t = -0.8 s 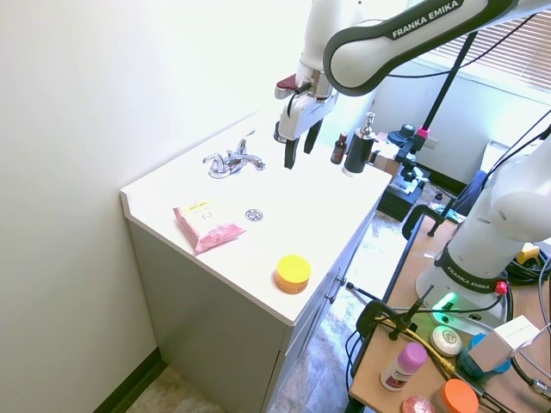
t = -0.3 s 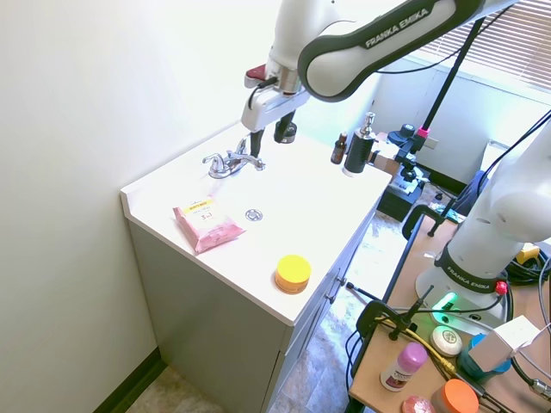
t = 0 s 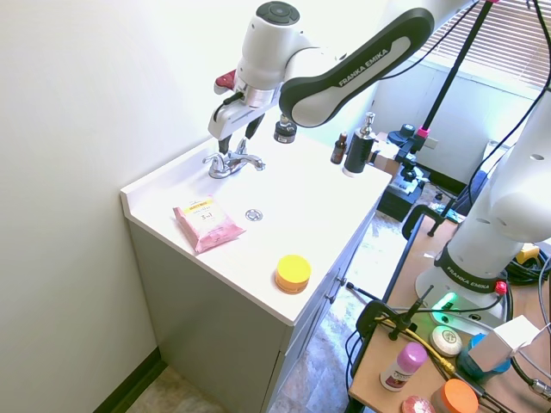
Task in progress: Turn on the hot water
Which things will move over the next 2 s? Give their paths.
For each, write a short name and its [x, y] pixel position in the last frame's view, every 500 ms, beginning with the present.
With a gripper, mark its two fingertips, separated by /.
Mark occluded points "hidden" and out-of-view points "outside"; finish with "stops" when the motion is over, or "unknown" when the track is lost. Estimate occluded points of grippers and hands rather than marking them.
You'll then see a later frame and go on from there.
robot gripper: [224, 153]/[248, 138] [204, 148]/[229, 132] [205, 154]/[229, 138] [210, 160]/[233, 143] [225, 162]/[244, 142]

